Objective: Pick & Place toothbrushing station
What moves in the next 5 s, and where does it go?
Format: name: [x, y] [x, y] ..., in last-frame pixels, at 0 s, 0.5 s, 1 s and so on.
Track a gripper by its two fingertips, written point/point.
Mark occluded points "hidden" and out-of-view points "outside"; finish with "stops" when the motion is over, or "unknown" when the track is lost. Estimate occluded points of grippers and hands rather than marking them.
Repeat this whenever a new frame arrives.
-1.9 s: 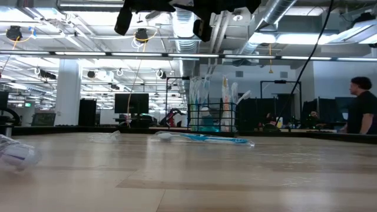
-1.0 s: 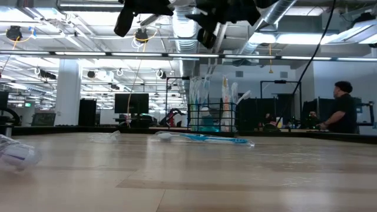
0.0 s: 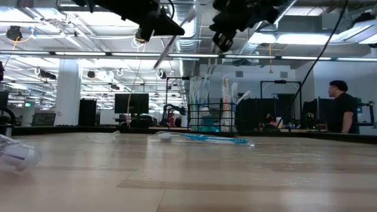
gray wrapped toothbrush: [174, 38] [186, 40] [188, 50] [190, 60] [191, 71] [191, 71] [193, 78] [195, 88] [195, 94] [196, 103] [196, 104]
robot's left gripper: [183, 31]/[183, 32] [192, 30]/[192, 30] [198, 41]/[198, 40] [197, 51]/[197, 51] [195, 61]/[196, 61] [193, 62]/[194, 61] [196, 68]/[197, 68] [197, 75]/[198, 75] [198, 84]/[198, 84] [198, 94]/[198, 94] [197, 94]/[200, 93]
robot's right gripper: [213, 22]/[211, 28] [229, 32]/[227, 36] [225, 47]/[224, 50] [223, 60]/[222, 63] stops

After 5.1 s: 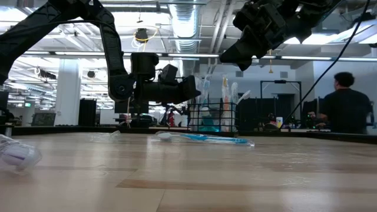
blue wrapped toothbrush: [203, 138] [203, 138] [203, 138] [203, 138] [203, 138] [203, 138] [203, 138] [201, 138] [203, 119] [208, 86] [214, 57]
robot's left gripper: [197, 94]/[200, 93] [195, 91]/[200, 89] [183, 77]/[187, 74] [173, 65]/[177, 61] [175, 63]/[178, 59] [176, 64]/[179, 60] [176, 67]/[178, 63] [176, 67]/[178, 63] [176, 67]/[178, 63] [176, 55]/[179, 50] [176, 47]/[178, 42]
robot's right gripper: [222, 58]/[221, 60] [222, 60]/[221, 62] [222, 60]/[221, 63] [226, 103]/[225, 105] [221, 121]/[220, 123] [225, 127]/[225, 130] [228, 147]/[227, 149] [230, 150]/[230, 150] [224, 122]/[224, 122] [231, 94]/[231, 94] [233, 59]/[233, 59]

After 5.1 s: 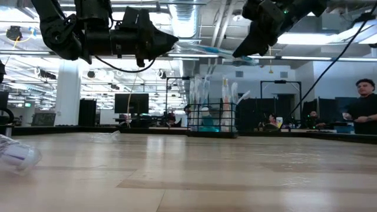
blue wrapped toothbrush: [216, 52] [216, 53] [209, 37] [202, 20] [199, 14] [199, 14] [200, 15] [202, 16] [203, 21] [202, 26] [201, 31]
robot's left gripper: [175, 45]/[178, 40] [175, 40]/[177, 34] [174, 37]/[176, 31] [180, 22]/[183, 15] [199, 19]/[202, 11] [204, 16]/[206, 10] [205, 10]/[205, 10] [207, 12]/[207, 11] [205, 20]/[205, 19] [205, 24]/[205, 24] [206, 29]/[206, 29]
robot's right gripper: [234, 57]/[234, 57] [234, 59]/[234, 59] [224, 45]/[224, 46] [218, 32]/[218, 32] [216, 26]/[216, 26] [216, 26]/[216, 26] [216, 25]/[216, 27] [216, 22]/[216, 25] [214, 12]/[214, 15] [212, 5]/[212, 8] [199, 5]/[199, 8]

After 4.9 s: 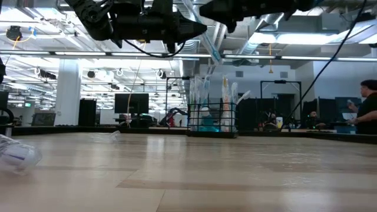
blue wrapped toothbrush: [201, 31] [201, 31] [203, 32] [203, 32] [204, 33] [221, 30] [233, 41] [232, 64] [227, 78] [226, 89] [228, 96]
robot's right gripper: [200, 10]/[200, 13] [199, 6]/[199, 10] [192, 11]/[192, 15] [192, 12]/[192, 13] [192, 12]/[192, 13] [210, 10]/[210, 10] [228, 23]/[228, 23] [229, 44]/[229, 44] [224, 60]/[224, 60] [221, 74]/[221, 74] [227, 84]/[227, 84]

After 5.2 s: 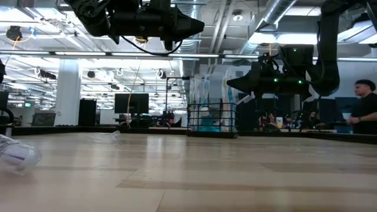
robot's left gripper: [203, 28]/[203, 25] [203, 28]/[203, 25] [203, 28]/[203, 25] [203, 28]/[203, 25] [203, 29]/[203, 26] [203, 30]/[203, 28] [203, 31]/[203, 29] [198, 44]/[197, 41] [147, 53]/[143, 48] [103, 44]/[93, 37] [42, 108]/[23, 101]
robot's right gripper: [227, 84]/[227, 84] [226, 92]/[226, 92] [225, 91]/[226, 94] [225, 90]/[228, 95] [225, 90]/[228, 96] [225, 92]/[228, 98] [241, 80]/[243, 85] [241, 82]/[241, 88] [241, 82]/[239, 88] [236, 81]/[234, 87] [236, 80]/[234, 86]

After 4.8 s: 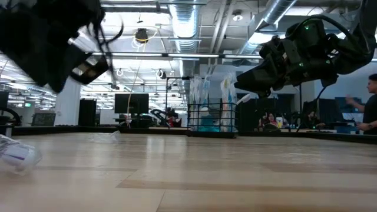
purple wrapped toothbrush: [12, 151] [12, 151] [12, 151] [17, 151] [58, 139] [147, 88] [183, 45] [196, 38] [208, 40] [211, 40] [211, 40]
robot's left gripper: [61, 86]/[49, 81] [35, 125]/outside [24, 139]/outside [21, 156]/outside [21, 149]/[18, 149] [127, 98]/[127, 98] [173, 56]/[173, 55] [187, 52]/[188, 52] [203, 56]/[203, 56] stops
robot's right gripper: [236, 80]/[234, 86] [236, 80]/[234, 86] [237, 81]/[234, 87] [237, 84]/[235, 89] [237, 84]/[235, 89] [237, 83]/[235, 89] [231, 71]/[228, 77] [216, 42]/[214, 49] [212, 31]/[210, 37] [212, 33]/[210, 39] [212, 30]/[211, 32]

